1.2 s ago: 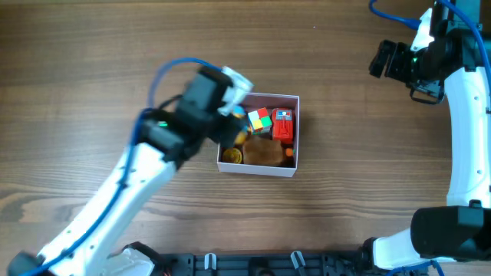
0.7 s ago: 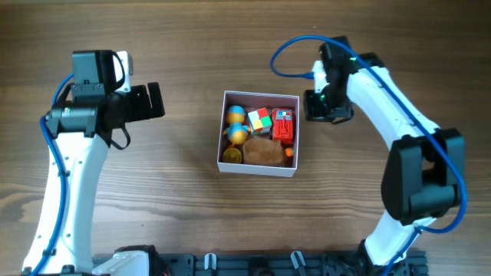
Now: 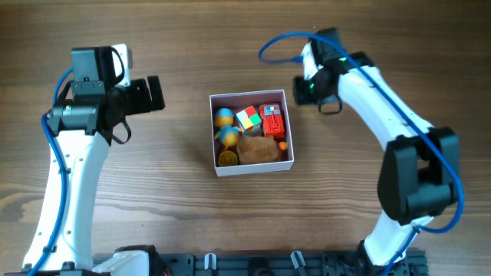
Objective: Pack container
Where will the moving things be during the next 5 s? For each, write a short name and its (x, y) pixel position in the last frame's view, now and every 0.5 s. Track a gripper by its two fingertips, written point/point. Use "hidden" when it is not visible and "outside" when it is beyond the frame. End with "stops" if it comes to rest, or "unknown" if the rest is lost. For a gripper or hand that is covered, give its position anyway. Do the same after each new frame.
robot's left gripper: (119, 97)/(160, 91) (129, 88)/(170, 89) (116, 128)/(167, 137) (123, 176)/(168, 184) (123, 178)/(168, 186) (123, 178)/(168, 186) (123, 178)/(168, 186) (121, 138)/(168, 146) (125, 147)/(165, 146) stops
robot's right gripper: (298, 99)/(302, 99) (350, 51)/(391, 54) (369, 126)/(418, 127) (360, 133)/(404, 139) (360, 134)/(401, 135) (341, 143)/(381, 138) stops

